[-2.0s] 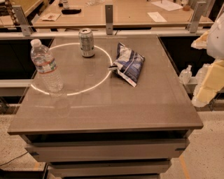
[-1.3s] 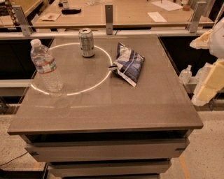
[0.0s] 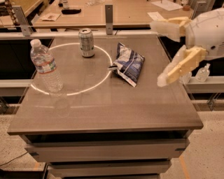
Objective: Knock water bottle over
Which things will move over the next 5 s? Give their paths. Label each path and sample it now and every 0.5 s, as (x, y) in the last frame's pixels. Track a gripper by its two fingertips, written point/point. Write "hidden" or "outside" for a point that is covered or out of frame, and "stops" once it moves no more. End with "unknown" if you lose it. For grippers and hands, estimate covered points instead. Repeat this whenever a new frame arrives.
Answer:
clear plastic water bottle: (47, 66) (47, 66) (47, 66) (47, 66) (47, 66) (47, 66) (47, 66) (47, 66) (44, 64) (45, 62) (54, 60)
robot gripper with yellow fingers: (160, 83)/(152, 26) (119, 56)/(116, 9) (98, 46)/(99, 3) (88, 53)/(91, 11) (74, 73)/(82, 33) (60, 86)/(73, 49) (47, 88)/(63, 50) (33, 88)/(46, 53) (26, 83)/(38, 54) (25, 76)/(37, 52) (34, 71)/(45, 50)

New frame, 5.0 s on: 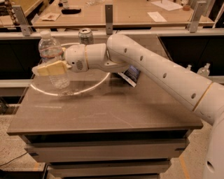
clear plastic water bottle: (54, 60) (65, 55) (71, 51) (72, 47) (70, 45) (69, 46) (69, 49) (72, 52) (74, 53) (76, 52) (75, 51)
robot gripper with yellow fingers: (34, 71)/(45, 50) (45, 67)/(56, 45) (51, 64)/(61, 40) (54, 63)/(61, 36) (53, 65)/(56, 33) (54, 66)/(55, 33) (57, 67)/(57, 34) (62, 66)/(57, 35) (65, 65)/(57, 36) (68, 65)/(56, 36) (67, 63)/(55, 40)

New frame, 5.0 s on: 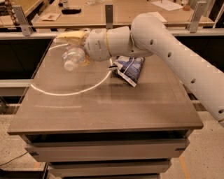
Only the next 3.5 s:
clear plastic water bottle: (75, 51) (75, 50) (77, 49) (79, 49) (81, 48) (79, 49) (78, 50) (76, 51)
robot gripper with yellow fingers: (67, 63)/(55, 40) (67, 62)/(54, 41) (66, 59)/(55, 44) (65, 55)/(56, 46) (64, 52)/(58, 49) (63, 51)/(57, 51) (63, 51)/(57, 53) (62, 51)/(55, 56)

